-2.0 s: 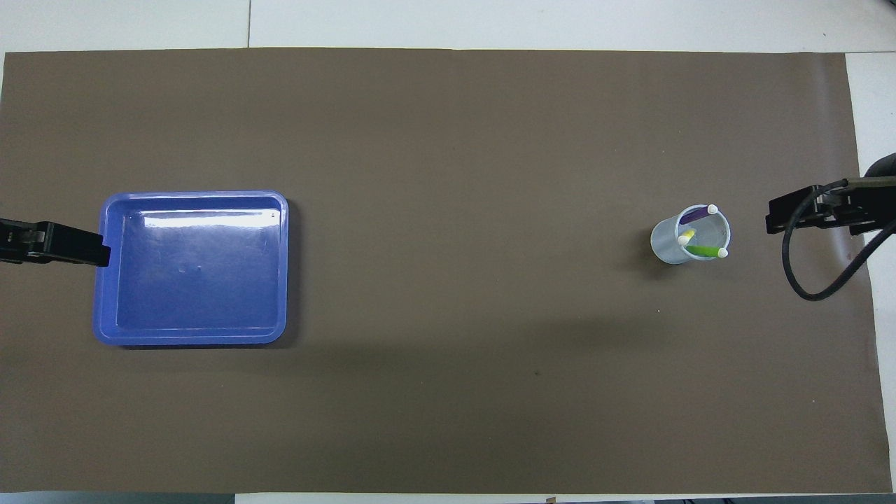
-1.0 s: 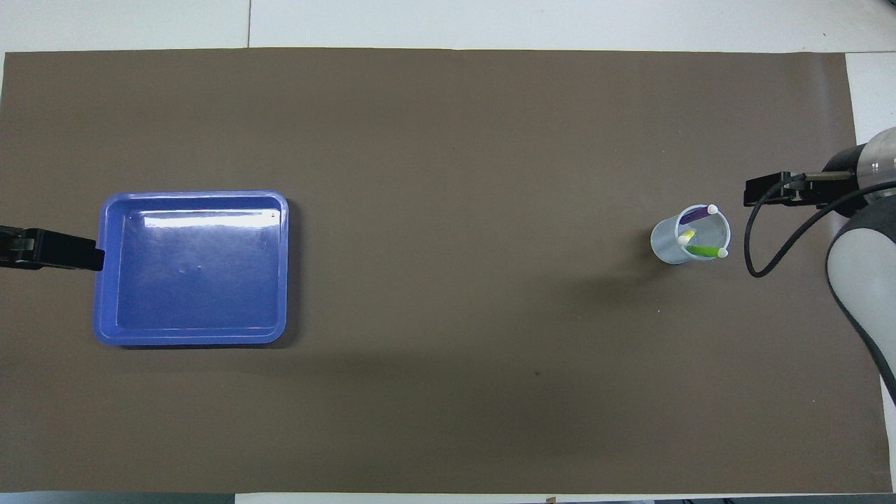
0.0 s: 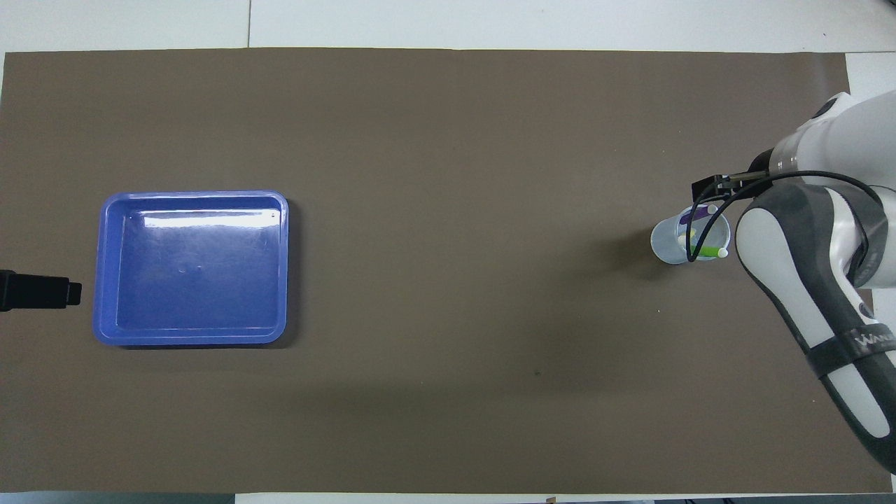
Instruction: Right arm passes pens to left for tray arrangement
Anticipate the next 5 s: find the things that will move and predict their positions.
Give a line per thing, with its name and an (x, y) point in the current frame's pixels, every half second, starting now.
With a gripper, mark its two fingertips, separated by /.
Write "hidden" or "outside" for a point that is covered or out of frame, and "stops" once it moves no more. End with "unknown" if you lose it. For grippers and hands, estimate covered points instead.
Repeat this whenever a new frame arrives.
purple pen: (692, 218) (692, 218) (692, 218) (701, 214) (715, 205) (625, 198) (495, 205) (414, 265) (383, 299) (367, 296) (363, 286)
robot's left gripper: (84, 291)/(0, 289) (150, 289)/(83, 289) (196, 288)/(139, 291) (217, 288)/(162, 290) (228, 288)/(175, 291) (251, 246)/(213, 279) (298, 207)/(280, 271) (317, 201)/(320, 276) (323, 204)/(338, 277) (331, 227)/(344, 299) (329, 241)/(338, 315)
robot's right gripper: (732, 199)/(680, 206) (726, 202)/(683, 209) (707, 209)/(696, 211) (720, 202)/(710, 204) (752, 200)/(740, 201) (641, 193)/(632, 189) (485, 212)/(478, 204) (429, 274)/(419, 266) (410, 304)/(400, 296) (396, 299)/(387, 291) (396, 284)/(387, 275)

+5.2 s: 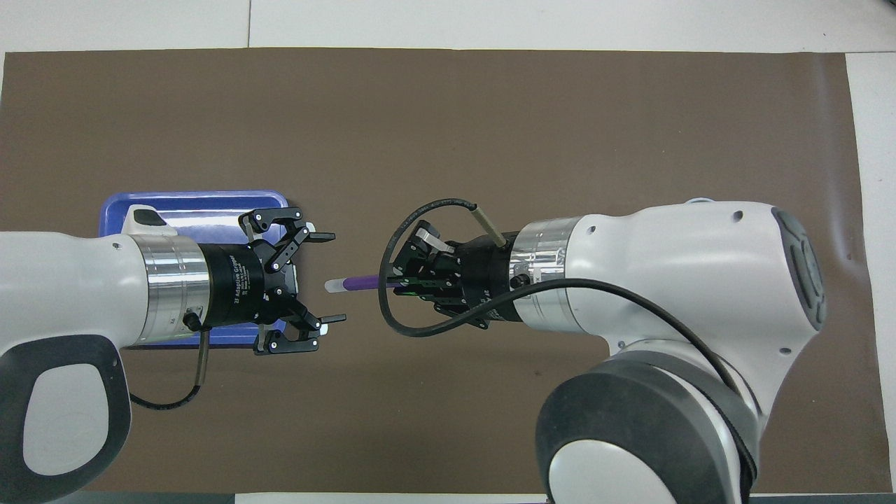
purple pen: (363, 283) (360, 286) (360, 286) (357, 293) (357, 286) (315, 273) (283, 324) (248, 326) (213, 287) (214, 256) (221, 258)
robot's left gripper: (336, 249)/(345, 323) (355, 264)/(361, 326) (358, 276)/(362, 307) (357, 283)/(359, 296) (349, 277)/(351, 291) (308, 260)/(309, 274) (279, 299)/(271, 308) (235, 295)/(225, 298) (220, 254)/(209, 255) (222, 244)/(213, 244) (228, 247)/(219, 248)
robot's right gripper: (396, 284)/(387, 275) (394, 286)/(385, 277) (393, 289)/(384, 280) (392, 291)/(383, 281) (449, 285)/(409, 253) (558, 235)/(504, 201) (654, 211)/(596, 191) (717, 211)/(655, 205) (748, 225)/(689, 223) (754, 233)/(700, 238) (746, 234)/(705, 240)

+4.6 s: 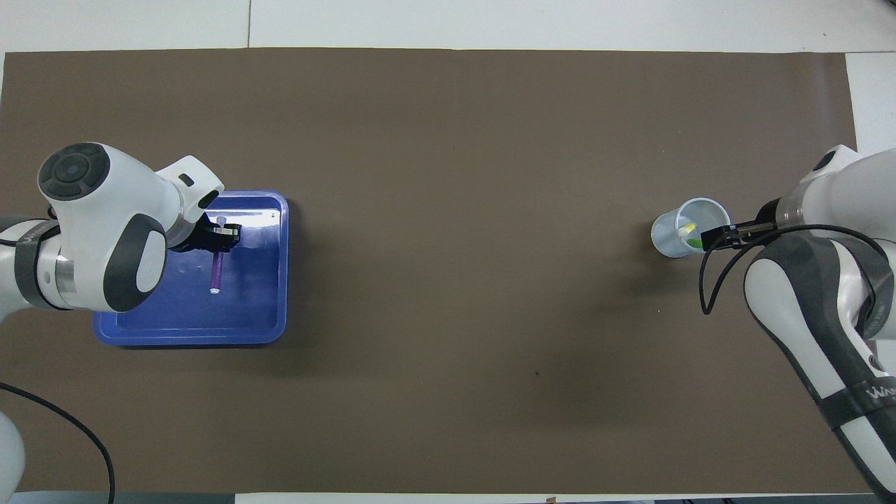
green pen: (701, 244) (701, 243) (701, 242) (701, 240) (712, 231) (716, 218) (570, 199) (477, 186) (406, 212) (381, 235) (357, 258)
robot's left gripper: (224, 244)/(215, 245) (229, 248)/(219, 249) (244, 249)/(202, 251) (242, 249)/(198, 251) (229, 239)/(181, 245) (226, 239)/(172, 269) (245, 221)/(214, 286) (241, 189)/(238, 273) (287, 194)/(302, 282) (325, 236)/(349, 320) (315, 231)/(345, 309)
robot's right gripper: (756, 237)/(704, 243) (743, 234)/(707, 239) (726, 238)/(709, 240) (721, 235)/(711, 237) (744, 222)/(733, 224) (733, 215)/(722, 214) (599, 203)/(592, 195) (499, 194)/(494, 181) (416, 235)/(410, 222) (381, 268)/(374, 255) (373, 275)/(366, 262)

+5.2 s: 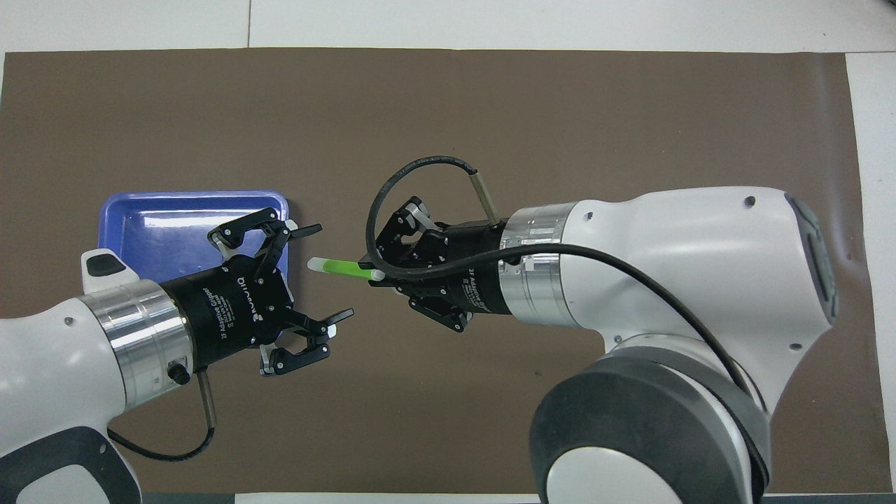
green pen: (346, 269) (338, 276) (337, 277) (337, 278) (337, 276) (335, 272) (309, 282) (244, 300) (196, 297) (187, 275) (186, 273)
robot's left gripper: (321, 227)/(349, 303) (329, 236)/(350, 305) (324, 242)/(342, 305) (335, 263)/(340, 280) (335, 264)/(339, 280) (328, 260)/(332, 275) (298, 264)/(299, 278) (227, 278)/(221, 288) (189, 271)/(179, 275) (193, 261)/(183, 263) (189, 261)/(179, 262)
robot's right gripper: (369, 280)/(361, 267) (364, 284)/(356, 271) (364, 284)/(356, 271) (365, 284)/(357, 271) (365, 285)/(356, 270) (434, 289)/(388, 235) (574, 247)/(516, 214) (681, 233)/(619, 229) (706, 241)/(652, 248) (710, 239)/(664, 252) (708, 233)/(667, 245)

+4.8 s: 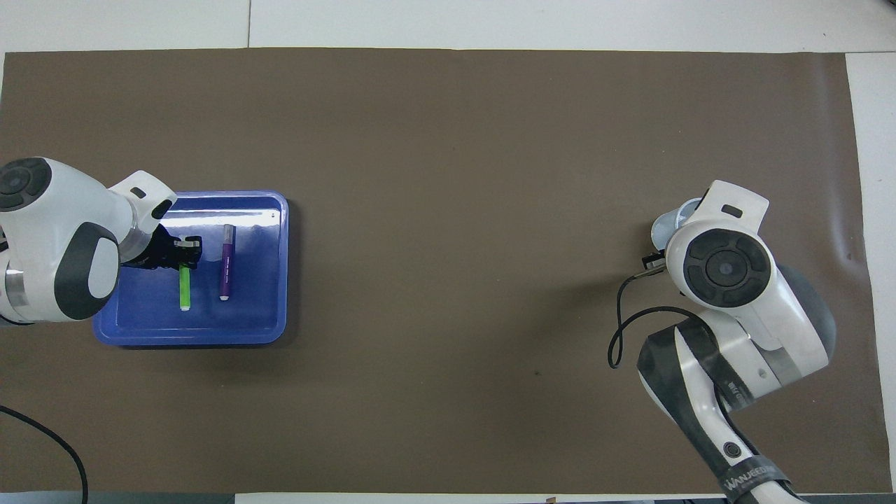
yellow pen: hidden hidden (687, 231) hidden hidden hidden (696, 230) (696, 230) (692, 227) (706, 224) (705, 224)
robot's left gripper: (191, 261)/(181, 263) (191, 260)/(176, 263) (200, 255)/(150, 264) (198, 253)/(148, 262) (191, 241)/(136, 251) (179, 232)/(122, 255) (189, 227)/(141, 273) (190, 224)/(149, 282) (188, 222)/(152, 287) stops
robot's right gripper: (707, 238)/(665, 251) (710, 232)/(671, 243) (699, 227)/(677, 234) (699, 227)/(679, 234) (710, 234)/(688, 240) (711, 236)/(689, 242) (709, 241)/(687, 244) (709, 244)/(687, 246) (701, 242)/(690, 242) (715, 238)/(703, 238) (735, 248)/(722, 248)

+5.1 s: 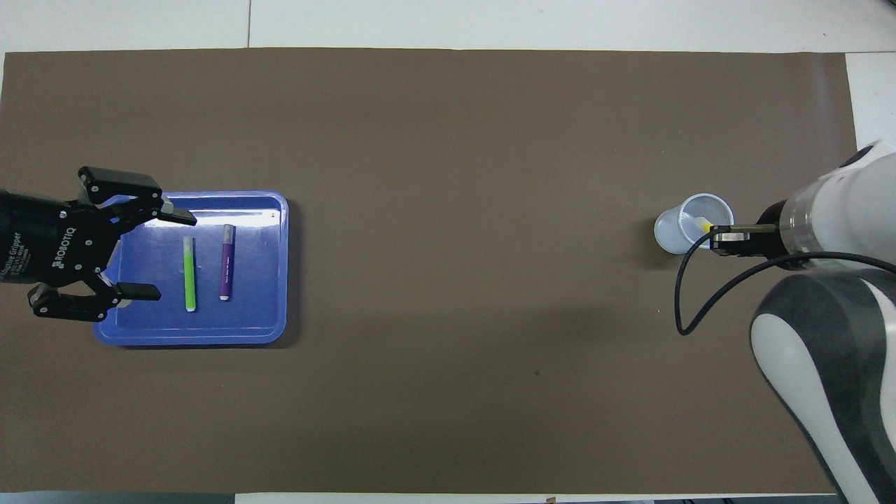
yellow pen: (704, 224) (632, 244) (557, 266) (465, 295) (392, 333) (371, 353) (371, 354) (369, 357) (366, 358) (353, 350) (300, 323)
robot's left gripper: (189, 218)/(157, 287) (199, 201)/(180, 280) (231, 211)/(220, 296) (284, 236)/(273, 322) (326, 270)/(324, 361) (356, 307)/(352, 397) (356, 313)/(355, 395) (364, 339)/(364, 364) (362, 342)/(362, 358) (348, 330)/(348, 347) (278, 303)/(277, 318)
robot's right gripper: (730, 247)/(717, 246) (666, 264)/(654, 266) (558, 292)/(549, 303) (494, 306)/(487, 323) (434, 340)/(429, 359) (414, 357)/(410, 376) (414, 357)/(410, 376) (413, 361)/(409, 380) (412, 358)/(408, 377) (455, 304)/(434, 392) (610, 214)/(572, 299)

